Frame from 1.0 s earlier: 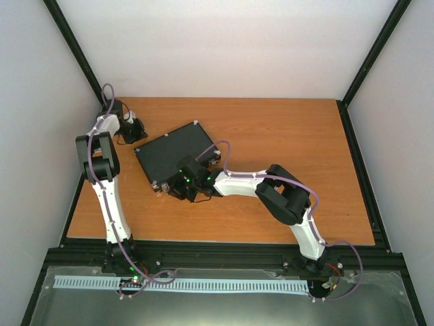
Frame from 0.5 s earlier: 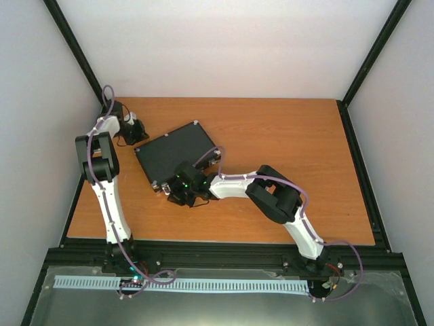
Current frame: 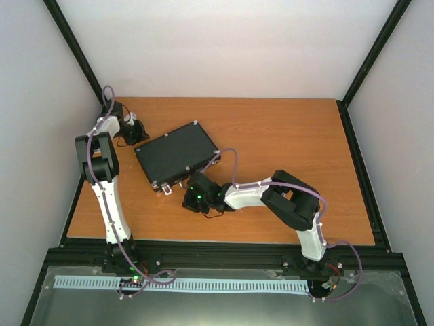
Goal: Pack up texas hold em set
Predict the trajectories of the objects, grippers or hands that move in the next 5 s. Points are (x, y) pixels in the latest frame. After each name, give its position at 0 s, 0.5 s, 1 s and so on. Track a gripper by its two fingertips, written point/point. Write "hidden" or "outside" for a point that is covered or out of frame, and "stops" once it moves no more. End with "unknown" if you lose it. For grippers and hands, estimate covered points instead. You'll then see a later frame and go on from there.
robot's left gripper: (149, 138)/(149, 138) (149, 138)/(149, 138) (149, 138)/(149, 138) (149, 138)/(149, 138) (149, 138)/(149, 138) (149, 138)/(149, 138) (150, 139)/(150, 139) (151, 138)/(151, 138) (151, 137)/(151, 137) (158, 145)/(158, 145) (158, 141)/(158, 141)
robot's right gripper: (183, 205)/(183, 205) (162, 185)/(162, 185) (167, 189)/(167, 189) (167, 190)/(167, 190) (170, 192)/(170, 192) (170, 191)/(170, 191) (167, 190)/(167, 190) (167, 190)/(167, 190) (160, 188)/(160, 188) (170, 190)/(170, 190) (224, 153)/(224, 153)

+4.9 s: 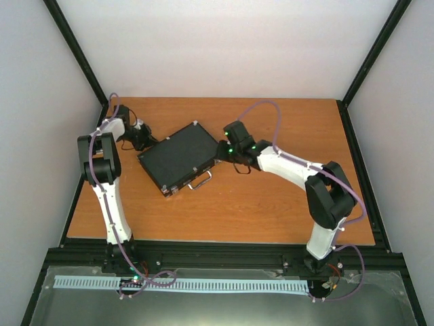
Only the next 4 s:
robot's left gripper: (159, 142)/(159, 142) (157, 140)/(157, 140) (156, 137)/(156, 137) (157, 137)/(157, 137) (159, 136)/(159, 136) (169, 135)/(169, 135) (172, 136)/(172, 136) (177, 137)/(177, 137) (177, 137)/(177, 137)
robot's right gripper: (218, 153)/(218, 153) (227, 162)/(227, 162) (227, 155)/(227, 155) (222, 156)/(222, 156) (223, 167)/(223, 167) (223, 171)/(223, 171) (219, 167)/(219, 167) stops

